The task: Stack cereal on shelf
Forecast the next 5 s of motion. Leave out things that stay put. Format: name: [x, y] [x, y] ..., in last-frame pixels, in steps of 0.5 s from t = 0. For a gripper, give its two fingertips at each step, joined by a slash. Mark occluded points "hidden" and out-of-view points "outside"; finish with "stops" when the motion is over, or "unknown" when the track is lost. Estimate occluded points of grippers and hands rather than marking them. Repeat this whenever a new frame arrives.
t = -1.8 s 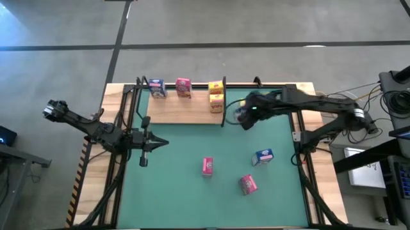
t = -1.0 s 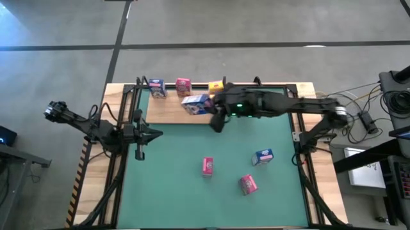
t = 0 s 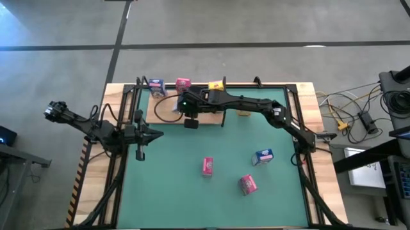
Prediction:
robot's left gripper: [163, 133]/[163, 133] [164, 133]/[164, 133] [163, 133]/[163, 133] [164, 133]/[164, 133] [164, 133]/[164, 133] [169, 136]/[169, 136] [176, 133]/[176, 133] [186, 118]/[188, 123] [188, 106]/[188, 119] [187, 97]/[187, 109] [185, 103]/[184, 112]
robot's right gripper: [186, 109]/[186, 105] [185, 110]/[185, 106] [184, 111]/[185, 106] [182, 111]/[184, 103] [182, 107]/[183, 99] [195, 118]/[197, 109] [207, 133]/[209, 125] [223, 130]/[224, 122] [229, 134]/[229, 125] stops

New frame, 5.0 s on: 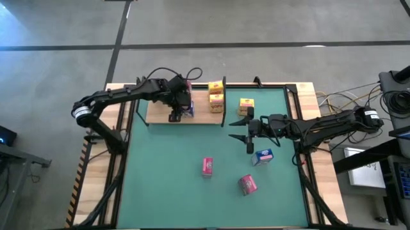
blue cereal box: [186, 108] [183, 108] [170, 104] [159, 102] [157, 101] [157, 101] stops
robot's left gripper: [185, 103]/[184, 112] [182, 106]/[181, 111] [168, 105]/[168, 111] [156, 97]/[156, 103] [155, 99]/[155, 104] [155, 99]/[155, 105] [153, 94]/[153, 104] [155, 89]/[156, 100] [153, 91]/[153, 96] [157, 97]/[157, 98] [157, 93]/[157, 94]

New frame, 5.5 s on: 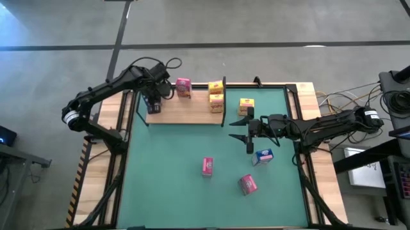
robot's left gripper: [159, 100]/[159, 100] [160, 93]/[160, 93] [151, 92]/[151, 92] [158, 95]/[158, 95] [162, 101]/[162, 101] [169, 104]/[169, 104] [165, 104]/[165, 104] [150, 97]/[150, 97] [152, 78]/[152, 78] [175, 99]/[175, 99] [180, 139]/[180, 139]
robot's right gripper: [228, 134]/[229, 125] [228, 134]/[229, 125] [228, 134]/[229, 125] [228, 134]/[229, 125] [228, 134]/[229, 125] [228, 134]/[229, 125] [228, 134]/[229, 125] [228, 134]/[229, 125] [228, 134]/[229, 125] [228, 129]/[229, 120] [223, 115]/[225, 109]

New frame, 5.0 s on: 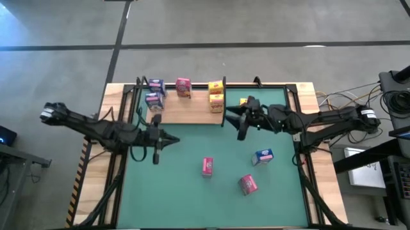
robot's left gripper: [180, 139]/[180, 139] [179, 147]/[179, 147] [179, 147]/[179, 147] [179, 147]/[179, 147] [178, 149]/[178, 149] [178, 154]/[178, 154] [181, 154]/[181, 154] [183, 156]/[183, 156] stops
robot's right gripper: [223, 115]/[225, 109] [214, 144]/[218, 137] [216, 153]/[222, 149] [204, 174]/[205, 166] [217, 167]/[210, 161] [212, 163]/[205, 159] [212, 161]/[204, 157] [209, 155]/[202, 151] [214, 156]/[208, 152] [218, 160]/[206, 152] [218, 157]/[206, 152]

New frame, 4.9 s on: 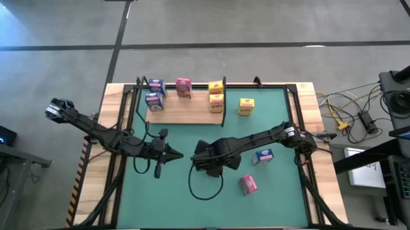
robot's right gripper: [221, 158]/[208, 153] [215, 158]/[203, 152] [219, 163]/[209, 154] [220, 163]/[211, 154] [218, 163]/[209, 155] [214, 166]/[204, 158] [212, 163]/[204, 154] [203, 163]/[208, 152] [202, 164]/[213, 156] [203, 166]/[213, 158] [204, 167]/[212, 160]

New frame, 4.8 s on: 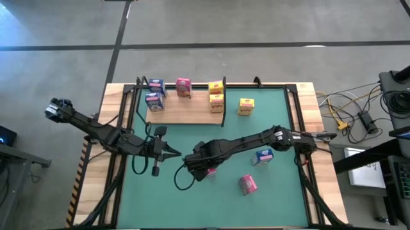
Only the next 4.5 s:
pink cereal box: [208, 168] [209, 167] [209, 160] [197, 128] [187, 103] [187, 102] [187, 102] [187, 102] hidden hidden
robot's left gripper: [181, 155]/[181, 155] [181, 155]/[181, 155] [173, 150]/[173, 150] [168, 147]/[168, 147] [162, 142]/[162, 142] stops
robot's right gripper: [204, 168]/[213, 159] [205, 166]/[211, 161] [205, 160]/[208, 156] [192, 129]/[193, 124] [188, 104]/[189, 99] [187, 107]/[187, 102] [187, 107]/[187, 102] [186, 108]/[186, 100] stops

